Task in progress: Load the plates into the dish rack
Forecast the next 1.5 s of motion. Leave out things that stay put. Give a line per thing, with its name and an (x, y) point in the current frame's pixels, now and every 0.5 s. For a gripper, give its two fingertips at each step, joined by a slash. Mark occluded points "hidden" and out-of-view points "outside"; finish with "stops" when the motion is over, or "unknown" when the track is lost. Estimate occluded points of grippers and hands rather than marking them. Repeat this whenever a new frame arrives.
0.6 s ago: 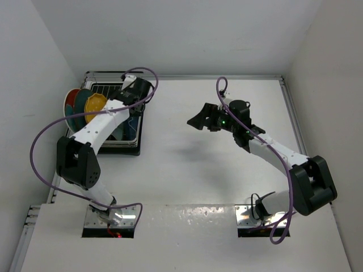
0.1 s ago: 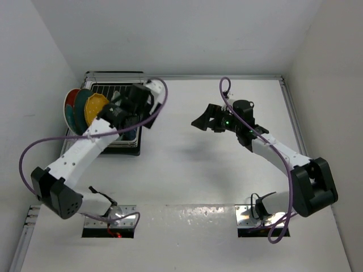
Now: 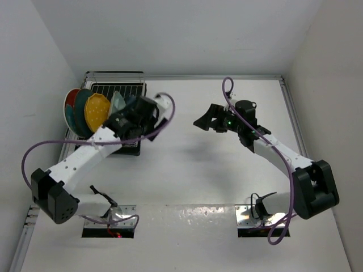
robot's left gripper: (137, 117)/(152, 129) (126, 163)/(134, 177) (137, 160)/(145, 174) (137, 160)/(145, 174)
robot's right gripper: (195, 122)/(208, 124) (206, 131)/(221, 132) (209, 137)/(224, 138) (209, 137)/(225, 139)

